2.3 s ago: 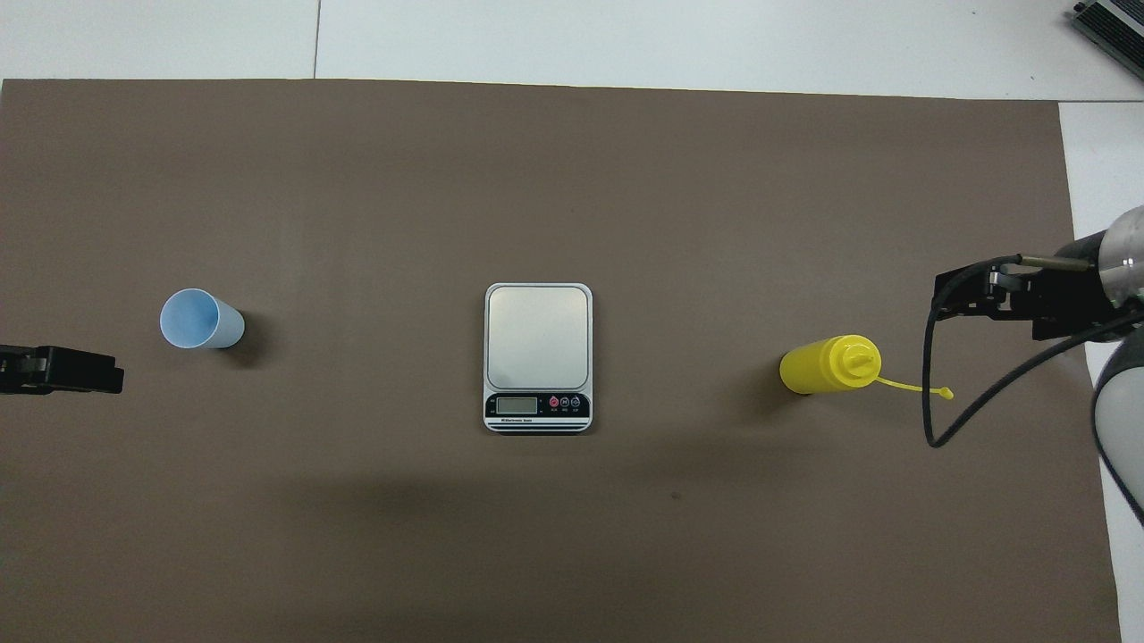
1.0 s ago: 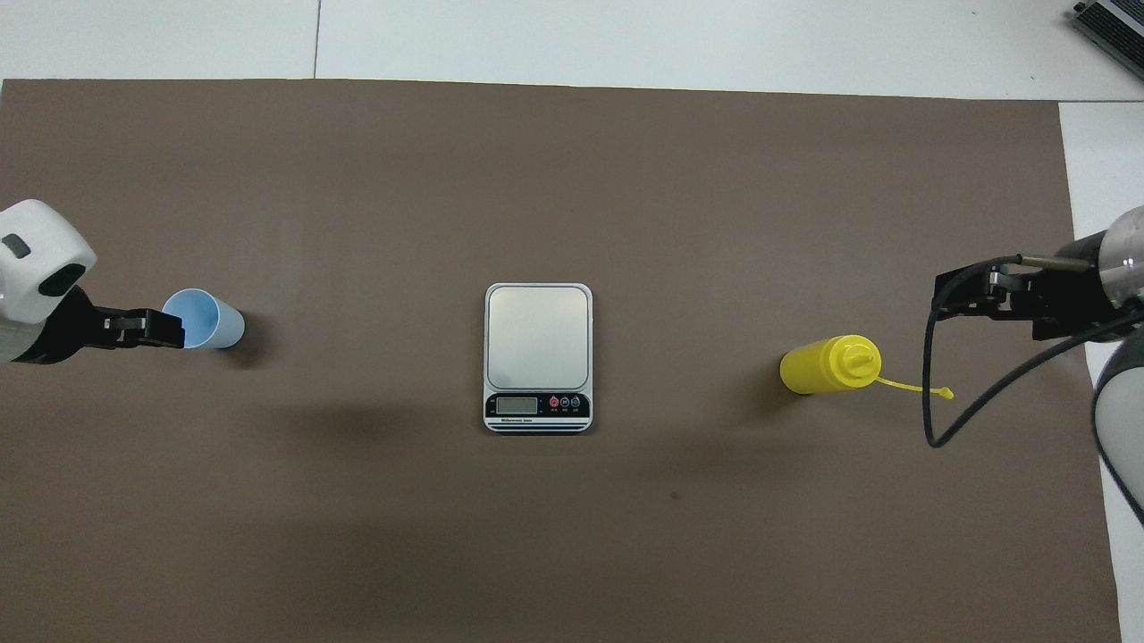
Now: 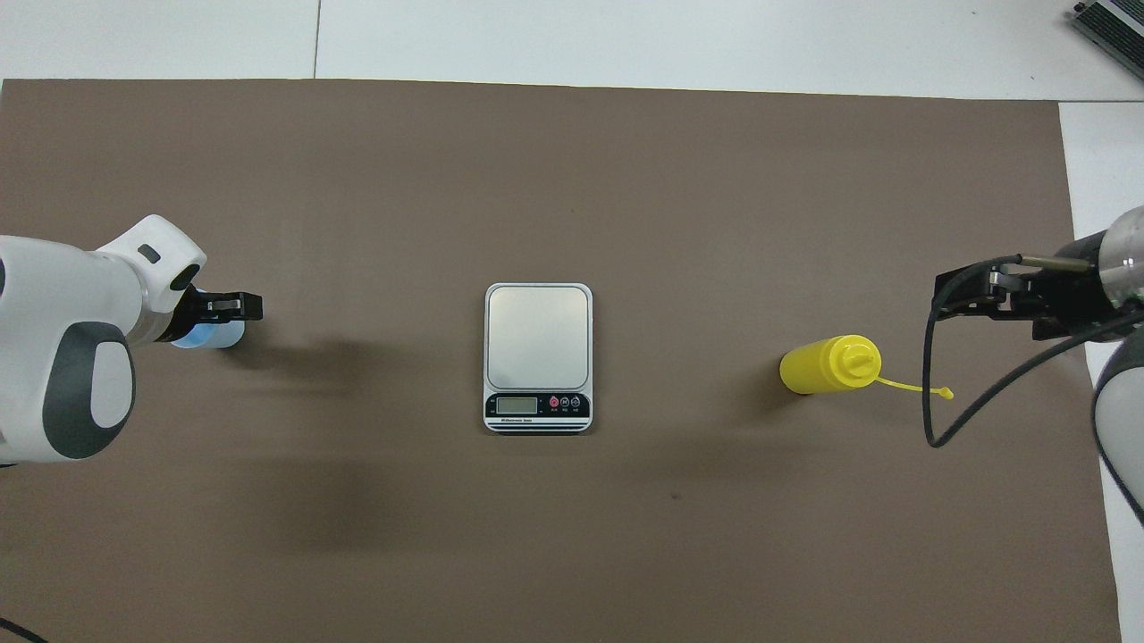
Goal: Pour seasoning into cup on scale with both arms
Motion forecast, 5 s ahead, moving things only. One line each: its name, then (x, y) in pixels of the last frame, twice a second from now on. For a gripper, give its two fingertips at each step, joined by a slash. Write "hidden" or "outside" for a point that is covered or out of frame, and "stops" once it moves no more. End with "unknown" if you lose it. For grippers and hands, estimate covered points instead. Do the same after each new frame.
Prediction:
light blue cup: (202, 320) (202, 320) (202, 320) (204, 327) (238, 318) (346, 332) (425, 344) hidden hidden hidden hidden
robot's left gripper: (251, 308)/(200, 312) (257, 310)/(209, 314) (252, 315)/(212, 319) (235, 322)/(226, 323) (252, 310)/(249, 310) (365, 315)/(362, 316) (446, 323)/(443, 324) (512, 301)/(510, 302) (532, 302)/(530, 304) (541, 312)/(539, 313) (531, 300)/(526, 304)

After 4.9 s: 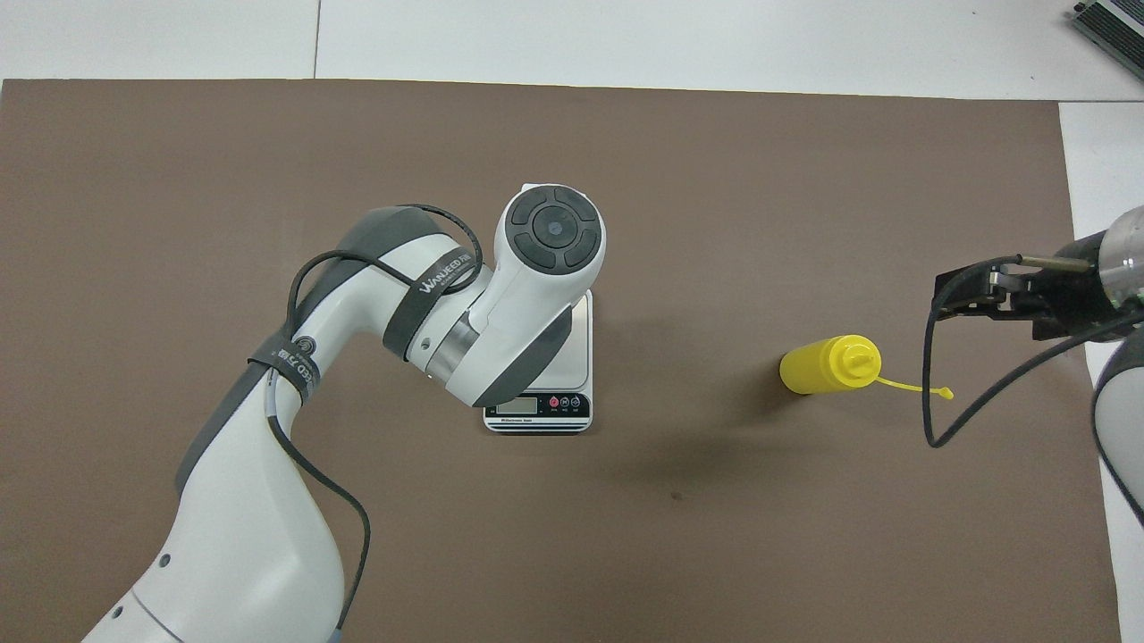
robot's left gripper: (532, 302)/(529, 304) (544, 286)/(514, 308) (523, 271)/(493, 294) (379, 283)/(337, 294) (235, 262)/(187, 262) (189, 270)/(136, 268) (204, 257)/(131, 253) (204, 228)/(108, 224) (179, 222)/(76, 218) (164, 226)/(55, 222) (158, 253)/(46, 248)
robot's right gripper: (1036, 326)/(940, 308) (1036, 326)/(940, 308) (1037, 326)/(940, 308) (1037, 326)/(940, 308) (1027, 329)/(931, 319) (1001, 317)/(912, 327) (986, 332)/(916, 358) (993, 372)/(936, 413) (976, 379)/(931, 427) (925, 364)/(887, 412) (863, 348)/(829, 393)

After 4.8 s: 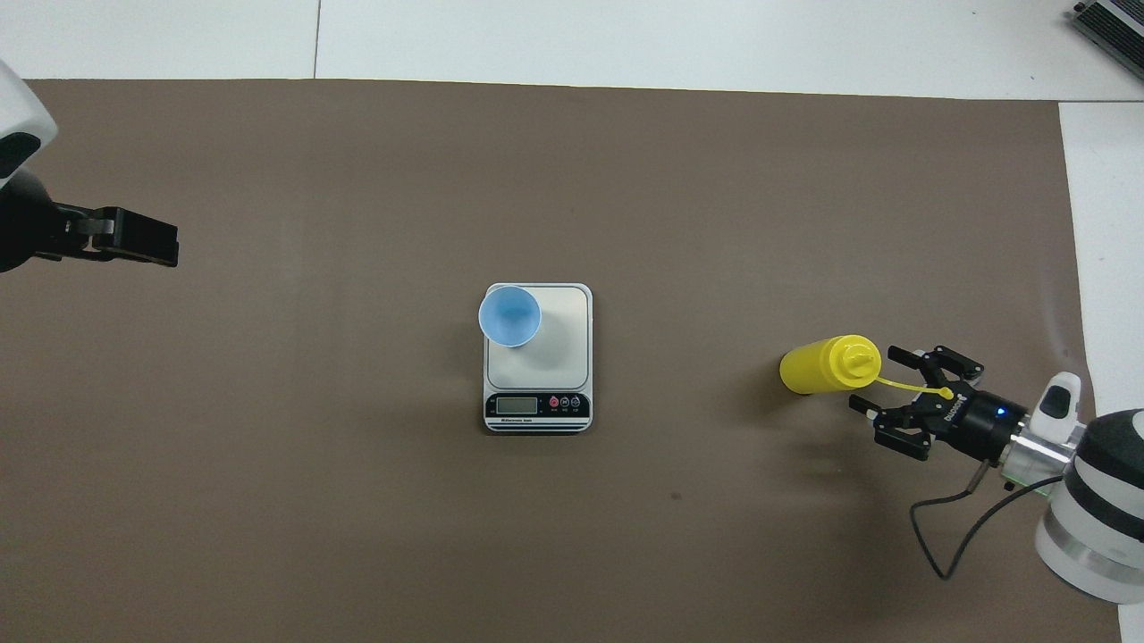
yellow squeeze bottle: (829, 364) (826, 364) (820, 359) (815, 338) (810, 306) (758, 276) (680, 274) (624, 295) (626, 316) (629, 296) (643, 271)
robot's left gripper: (163, 252)/(52, 246) (151, 264)/(40, 261) (133, 270)/(24, 272) (132, 272)/(23, 274) (132, 272)/(23, 274) (131, 272)/(22, 274) (132, 272)/(23, 274) (156, 275)/(48, 273) (171, 277)/(63, 273) (168, 277)/(60, 273) (127, 270)/(17, 271)
robot's right gripper: (886, 350)/(850, 396) (836, 342)/(800, 386) (816, 338)/(785, 373) (807, 317)/(787, 342) (801, 290)/(781, 317) (749, 263)/(729, 293) (686, 255)/(665, 287) (637, 279)/(621, 313) (620, 292)/(611, 324) (622, 273)/(616, 306) (641, 246)/(639, 279)

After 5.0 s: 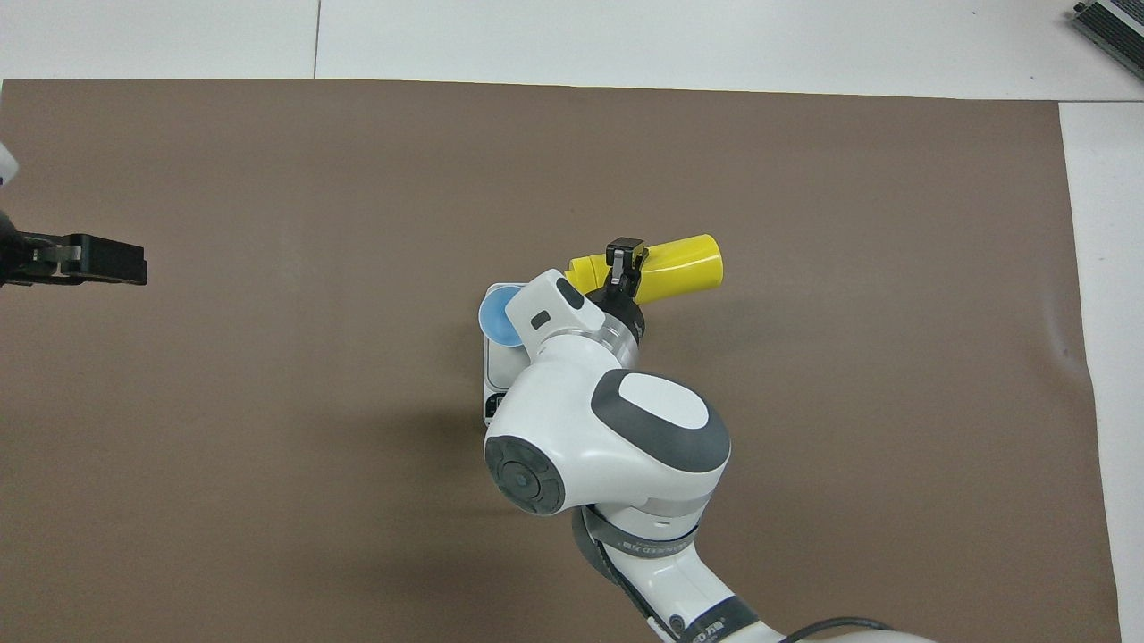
yellow squeeze bottle: (643, 271) (632, 271) (618, 275) (617, 273) (618, 275) (625, 275) (673, 290) (709, 320) (711, 333) (723, 332) (755, 331)
robot's left gripper: (132, 270)/(23, 271) (100, 268)/outside (91, 269)/outside stops
robot's right gripper: (639, 248)/(637, 280) (625, 248)/(629, 278) (610, 251)/(618, 278) (610, 250)/(618, 277) (611, 249)/(618, 276) (618, 249)/(621, 276) (674, 263)/(663, 293) (713, 295)/(690, 324) (731, 311)/(706, 338) (739, 313)/(715, 341) (761, 315)/(740, 344)

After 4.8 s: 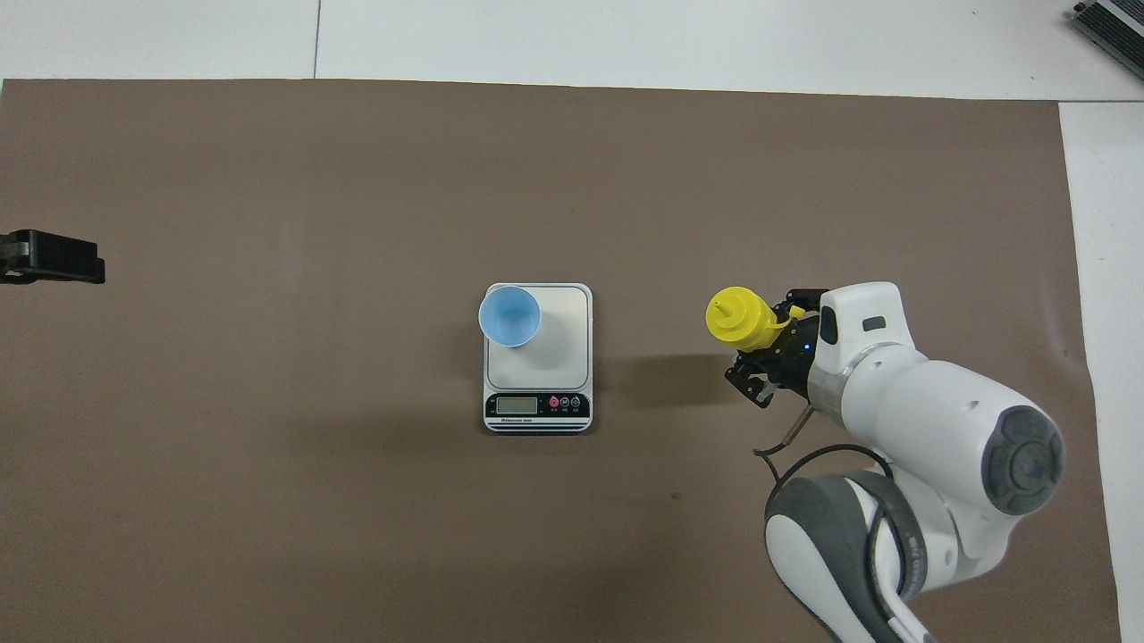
yellow squeeze bottle: (745, 327) (774, 339) (788, 355) (794, 358) stops
robot's right gripper: (758, 309)/(735, 337) (769, 323)/(752, 352) (776, 337)/(760, 365) (799, 326)/(768, 381) (833, 337)/(803, 393) (919, 362)/(898, 424) (970, 345)/(950, 412) (963, 321)/(931, 387) (994, 321)/(929, 370) (1034, 306)/(941, 310) (1079, 291)/(976, 277)

